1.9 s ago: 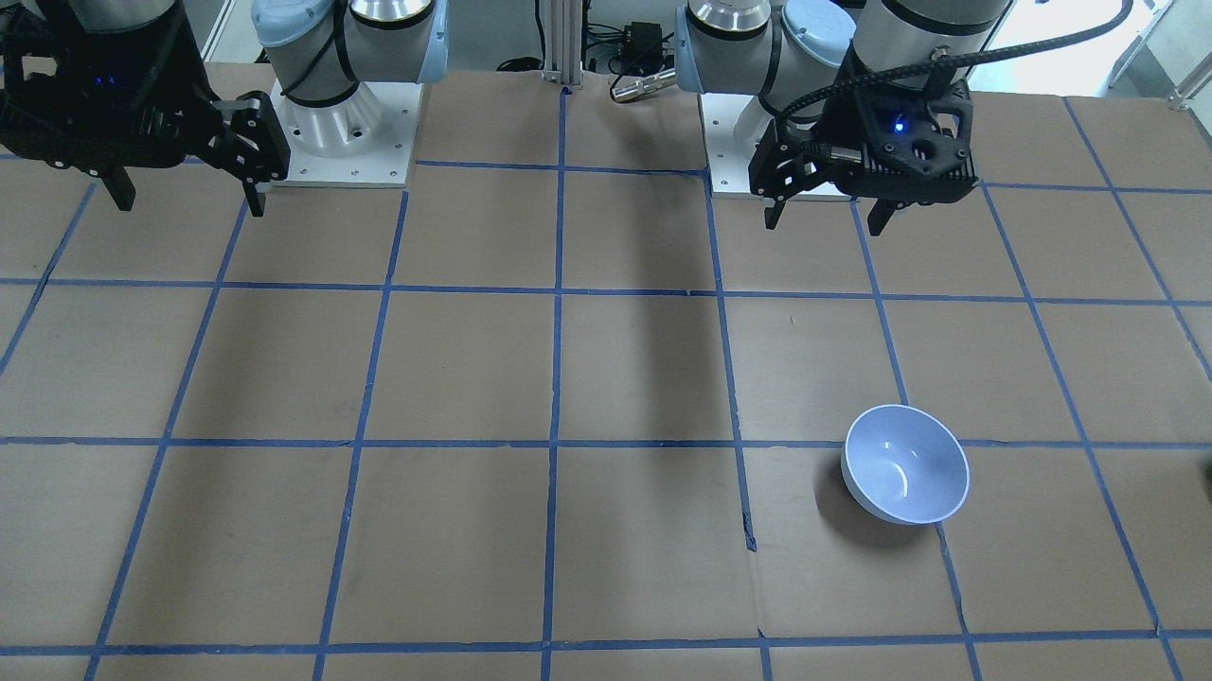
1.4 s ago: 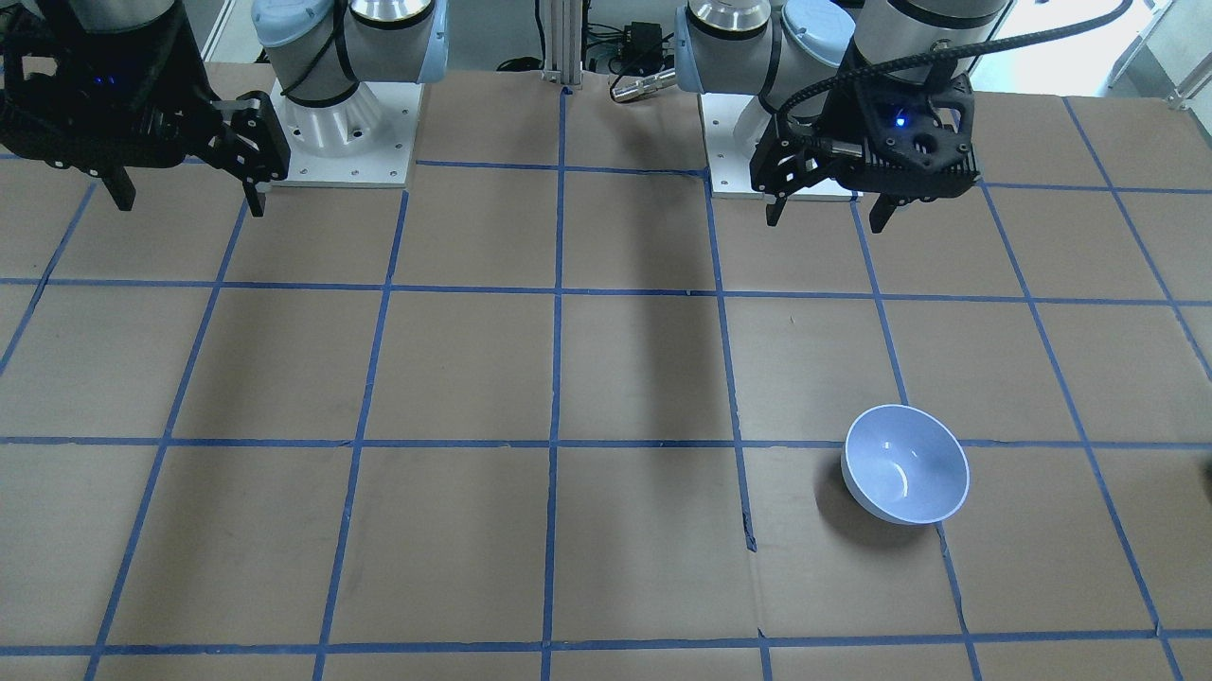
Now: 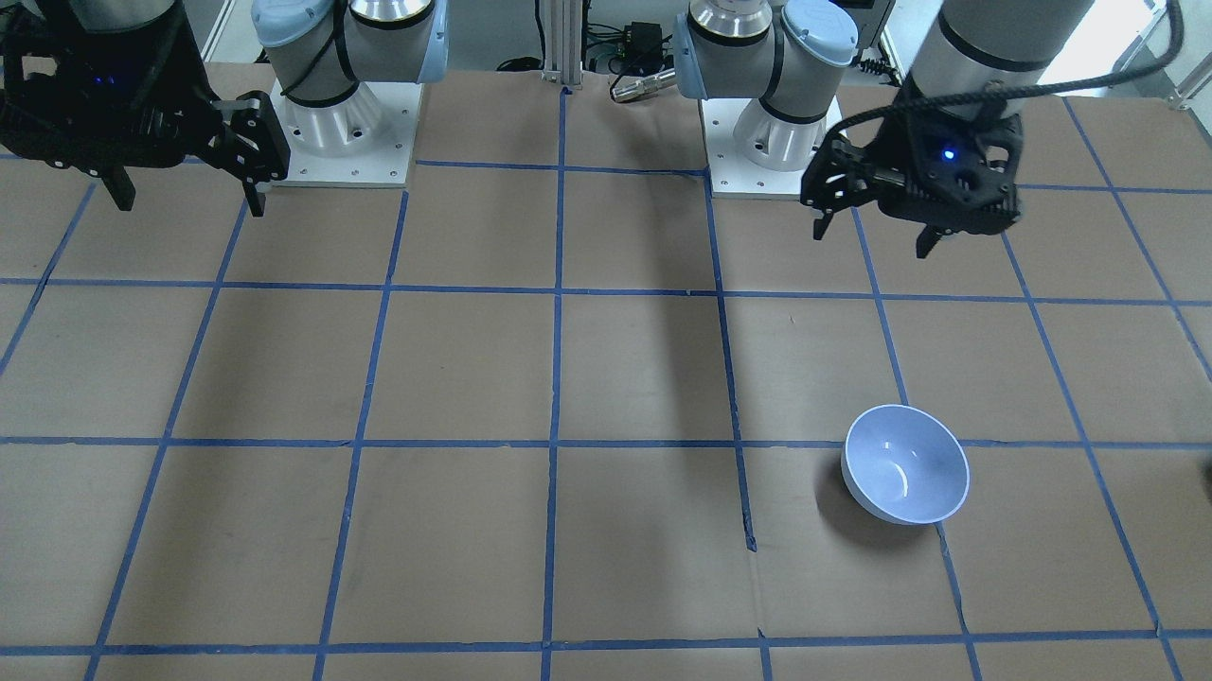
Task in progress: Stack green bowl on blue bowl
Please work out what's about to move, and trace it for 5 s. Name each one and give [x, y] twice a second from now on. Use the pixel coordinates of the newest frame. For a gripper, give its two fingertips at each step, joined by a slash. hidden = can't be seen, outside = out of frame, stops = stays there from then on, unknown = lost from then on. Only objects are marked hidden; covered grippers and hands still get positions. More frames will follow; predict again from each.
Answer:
robot's left gripper: [910, 251]/[817, 236] [1041, 296]/[957, 268] [1154, 321]/[1075, 286] outside/[1183, 319] outside outside outside outside outside outside outside

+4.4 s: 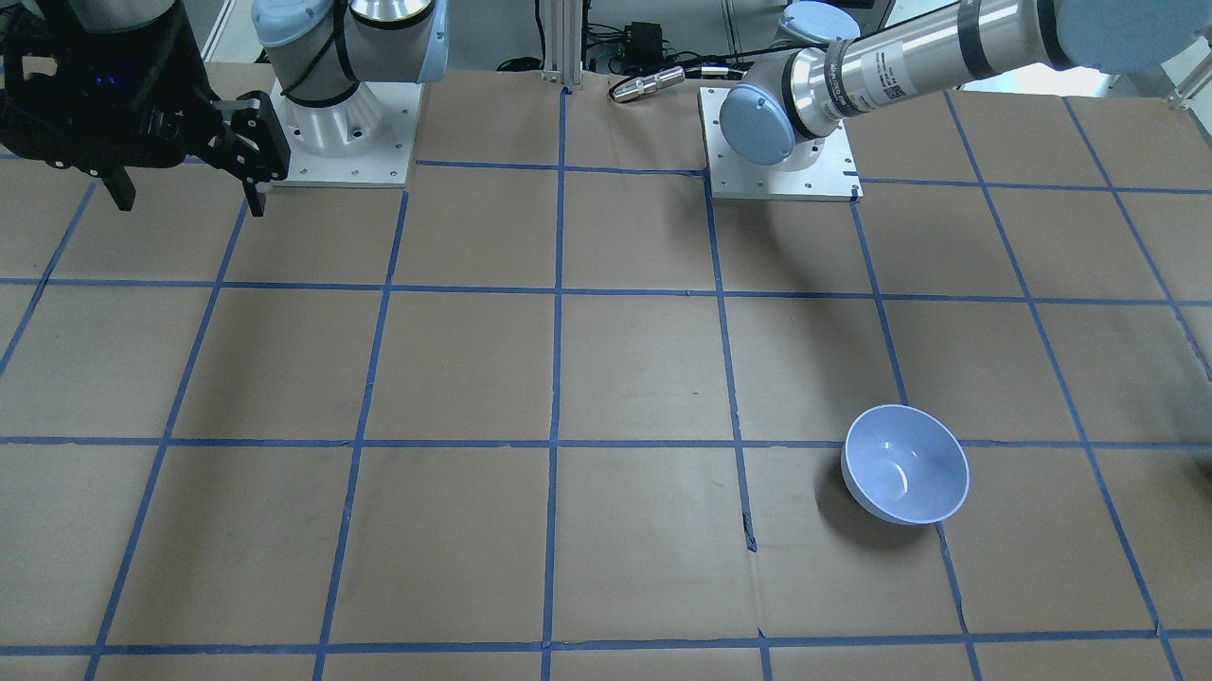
green bowl: hidden hidden hidden hidden hidden hidden hidden [1142, 479] [1097, 471] [1006, 457] [940, 446]
robot's left gripper: outside outside outside outside outside outside outside [1193, 416]/[1192, 412] [1028, 414]/[1027, 411] [949, 405]/[948, 402] [920, 390]/[920, 386]

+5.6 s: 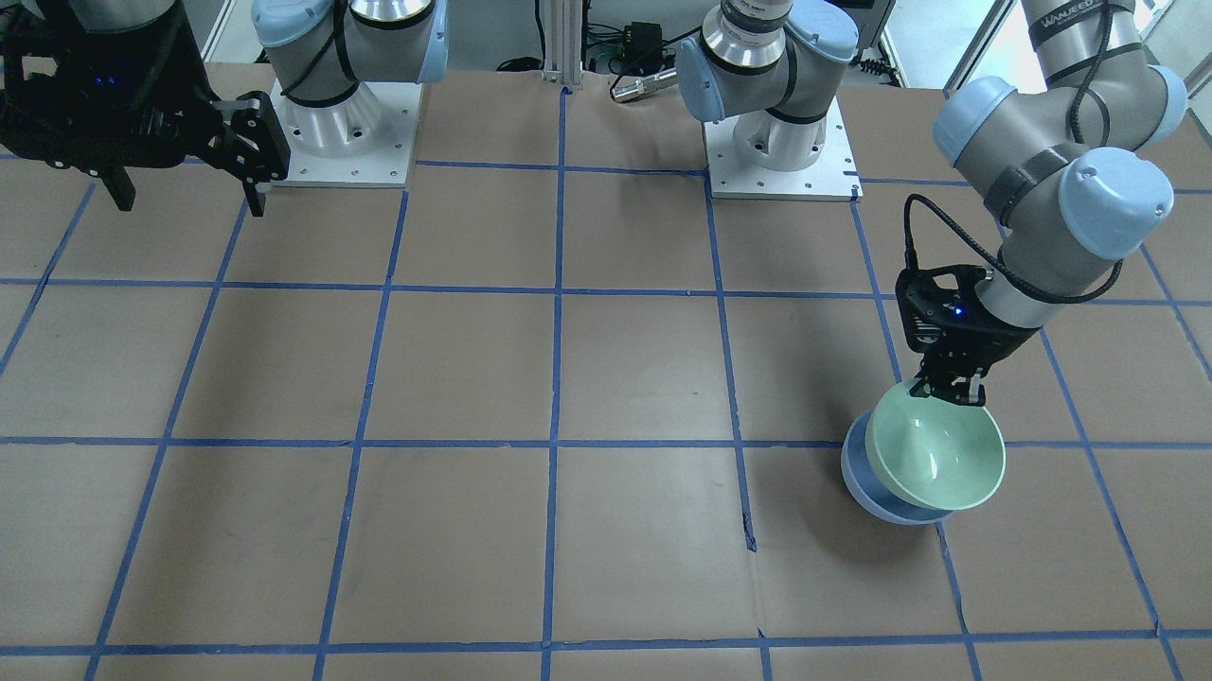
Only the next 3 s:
green bowl: [936, 446] [926, 452] [916, 457] stops
robot's left gripper: [916, 393]/[915, 389] [932, 410]/[918, 363] [944, 406]/[911, 341] [923, 371]/[870, 304] [902, 329]/[830, 273] [894, 296]/[808, 260] [872, 264]/[783, 247]

